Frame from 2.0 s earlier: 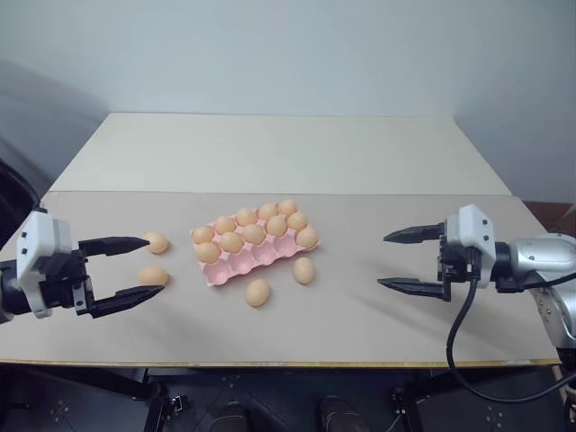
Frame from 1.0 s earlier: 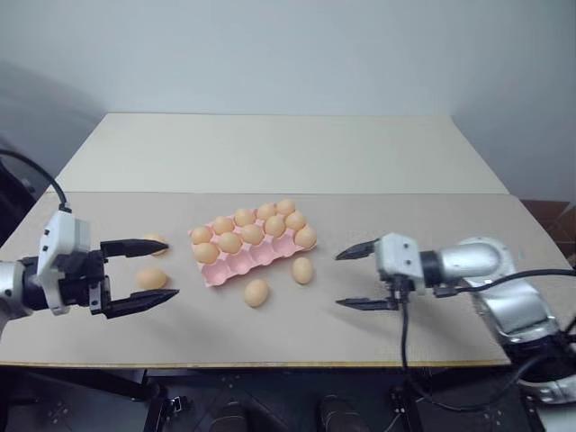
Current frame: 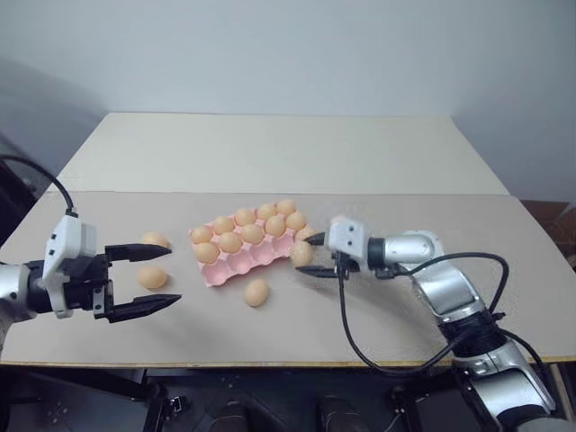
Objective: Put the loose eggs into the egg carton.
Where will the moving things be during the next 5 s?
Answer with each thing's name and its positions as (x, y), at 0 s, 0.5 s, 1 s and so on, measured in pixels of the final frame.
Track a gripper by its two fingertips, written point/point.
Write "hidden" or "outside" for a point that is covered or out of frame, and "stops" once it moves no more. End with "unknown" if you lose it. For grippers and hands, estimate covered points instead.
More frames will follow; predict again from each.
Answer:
brown egg: (301, 255) (282, 242) (286, 242) (282, 243) stops
brown egg: (256, 293) (254, 293) (258, 293) (254, 293) (254, 293) (259, 299) (263, 275) (257, 249) stops
left gripper: (172, 250)/(182, 296) (172, 246)/(183, 291) (161, 243)/(175, 287) (150, 254)/(162, 296) (154, 248)/(166, 293) (160, 261)/(168, 306) (159, 243)/(170, 288) (156, 229)/(171, 269) (151, 234)/(167, 274) (138, 243)/(156, 280) (108, 252)/(137, 276)
right gripper: (302, 239)/(294, 268) (284, 221)/(273, 256) (346, 218)/(332, 258) (355, 244)/(351, 289) (288, 259)/(287, 303) (252, 280)/(250, 320) (249, 265)/(246, 288) (247, 229)/(233, 257) (294, 202)/(277, 239) (369, 236)/(369, 282) (367, 234)/(369, 281)

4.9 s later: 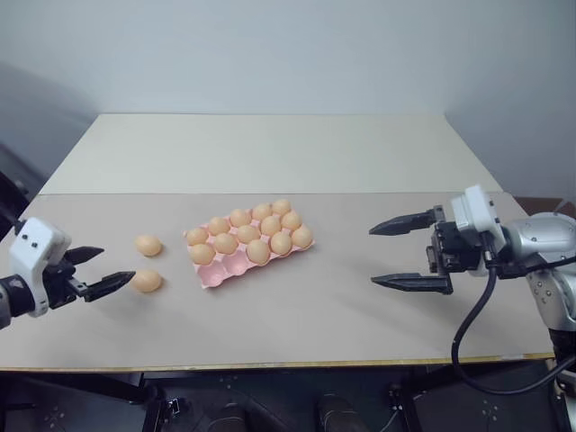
brown egg: (146, 281) (149, 279) (168, 271) (205, 255) (239, 246) (240, 252) (242, 259) stops
brown egg: (148, 246) (151, 244) (153, 243) hidden hidden hidden (157, 241) (159, 240) (159, 241) (160, 240) (180, 249)
left gripper: (105, 249)/(136, 272) (119, 262)/(142, 291) (152, 256)/(170, 284) (200, 242)/(214, 267) (242, 234)/(252, 256) (187, 239)/(200, 268) (132, 244)/(148, 281) (115, 245)/(138, 280) (134, 226)/(164, 244) (152, 228)/(180, 239) (181, 236)/(204, 251)
right gripper: (368, 232)/(370, 279) (361, 239)/(367, 288) (358, 240)/(364, 291) (359, 236)/(363, 288) (360, 233)/(361, 286) stops

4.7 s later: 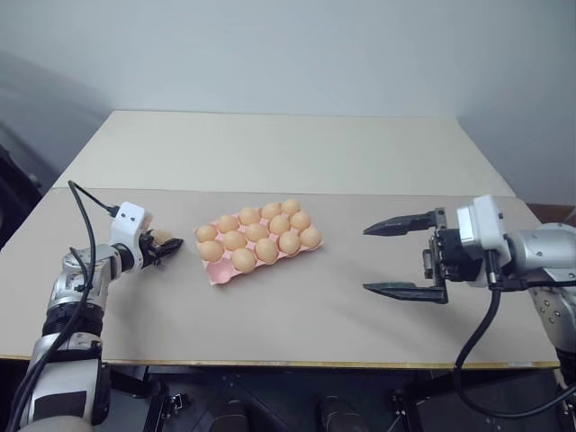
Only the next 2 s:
brown egg: (160, 240) (193, 255) (219, 267) stops
left gripper: (156, 229)/(184, 239) (199, 240)/(218, 259) (225, 243)/(238, 271) (181, 229)/(199, 263) (139, 255)/(162, 291)
right gripper: (363, 232)/(363, 285) (363, 232)/(362, 285) (364, 232)/(362, 285) (365, 233)/(363, 285) (374, 231)/(371, 280)

